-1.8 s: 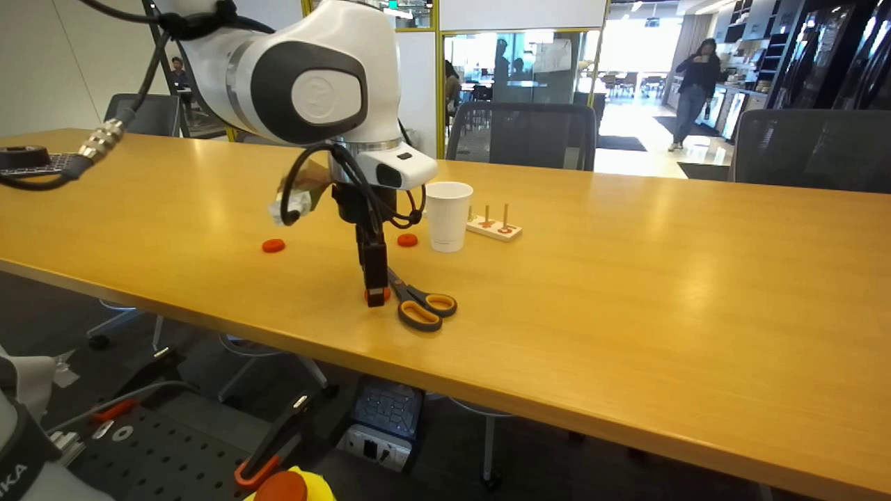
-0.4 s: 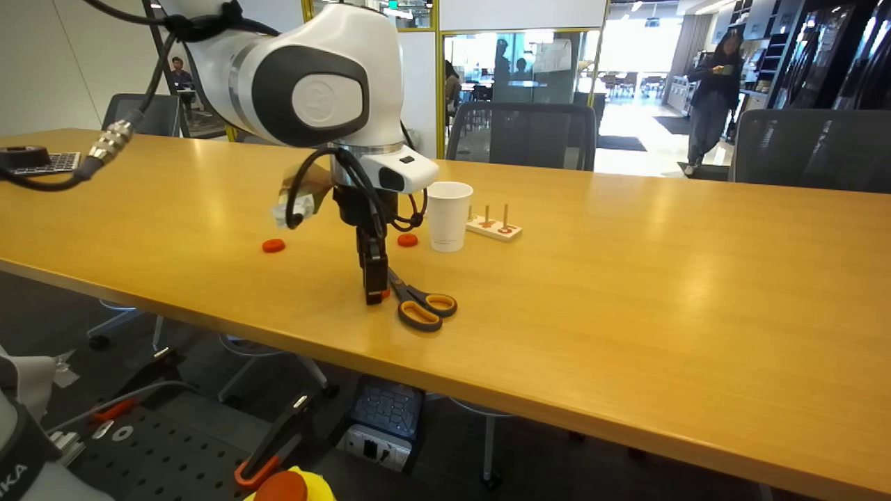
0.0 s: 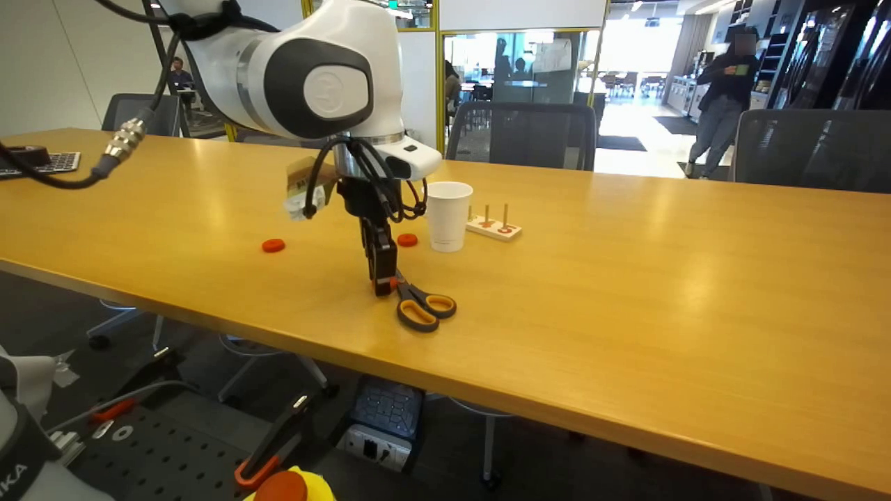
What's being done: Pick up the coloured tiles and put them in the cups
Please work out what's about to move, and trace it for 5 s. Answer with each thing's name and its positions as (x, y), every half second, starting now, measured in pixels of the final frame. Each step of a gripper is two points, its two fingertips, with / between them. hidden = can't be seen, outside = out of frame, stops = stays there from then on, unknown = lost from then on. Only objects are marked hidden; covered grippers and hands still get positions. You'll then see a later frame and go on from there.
red round tile: (386, 284) (381, 207) (373, 174) (371, 162) (372, 164) (374, 189) (374, 206) stops
gripper: (382, 294)/(376, 280) (383, 212)/(373, 203) (376, 181)/(365, 174) (376, 164)/(364, 159) (377, 169)/(364, 163) (388, 166)/(365, 157) (384, 170)/(357, 158) (336, 202)/(307, 189) (288, 241)/(258, 229) (270, 255)/(240, 242) (274, 253)/(244, 240)

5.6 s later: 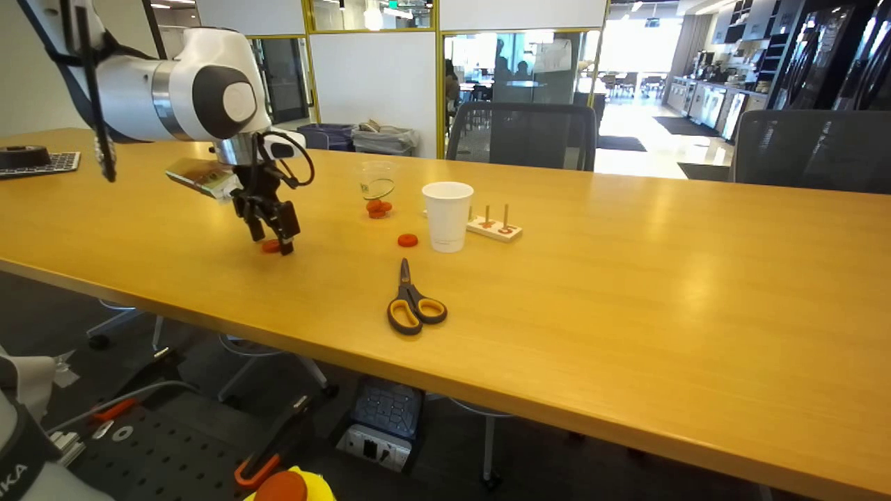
red round tile: (273, 245) (274, 244) (276, 244) (289, 220) (305, 194) (325, 176) (350, 168) (374, 162) (374, 200) stops
gripper: (287, 252)/(259, 240) (285, 249)/(270, 242) (286, 247)/(271, 241) (298, 241)/(283, 237) (312, 211)/(298, 207) (340, 157)/(326, 153) (369, 146)/(356, 142) (384, 163)/(373, 159) (397, 160)/(376, 155) (440, 136)/(418, 127) (432, 156)/(426, 151)

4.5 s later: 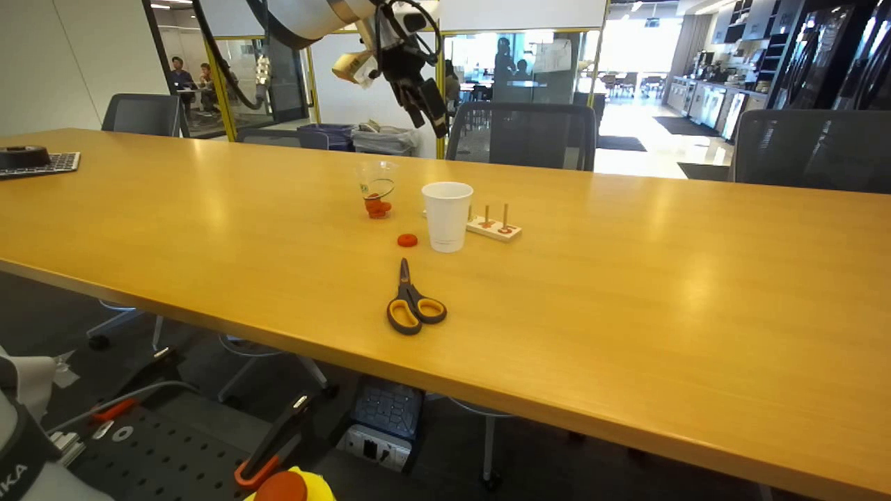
gripper: (442, 136)/(421, 127) (429, 157)/(425, 152) (389, 166)/(396, 161) (377, 182)/(390, 175) (396, 207)/(406, 194) (413, 220)/(418, 202) (410, 231)/(410, 213) (405, 239)/(404, 221) (407, 245)/(401, 224) stops

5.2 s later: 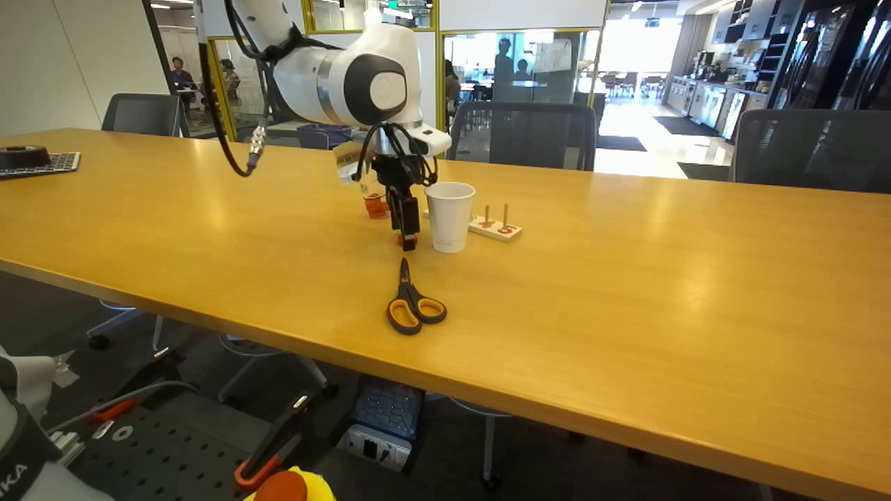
red round tile: (408, 239) (408, 239) (408, 239) (408, 239) (402, 225) (395, 199) (395, 170) (390, 158) (370, 157) (375, 189) (377, 193)
gripper: (408, 250)/(397, 231) (410, 251)/(398, 232) (411, 251)/(400, 233) (411, 247)/(406, 237) (408, 244)/(402, 235) (398, 202)/(390, 194) (403, 173)/(393, 168) (398, 159)/(388, 154) (377, 160)/(368, 155) (379, 163)/(363, 152) (387, 131)/(361, 123)

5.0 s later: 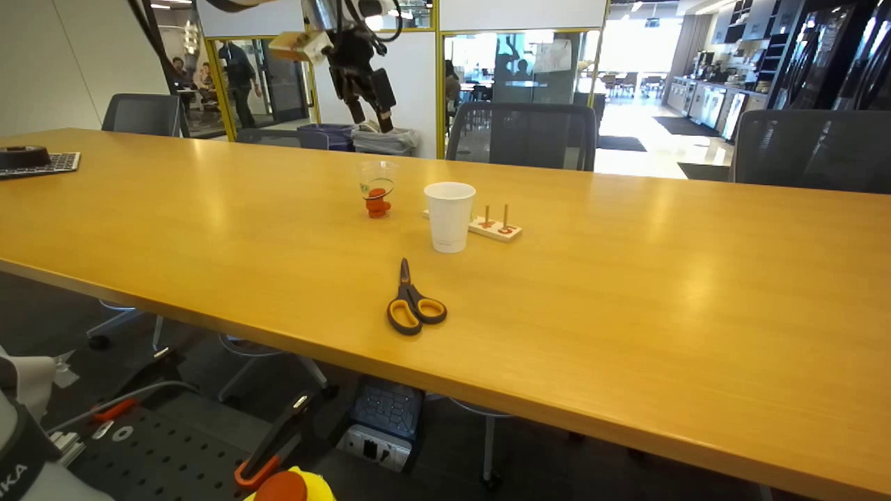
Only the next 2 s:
gripper: (387, 131)/(361, 123) (385, 55)/(349, 59) outside/(323, 11) (346, 60)/(293, 66) (327, 82)/(274, 86)

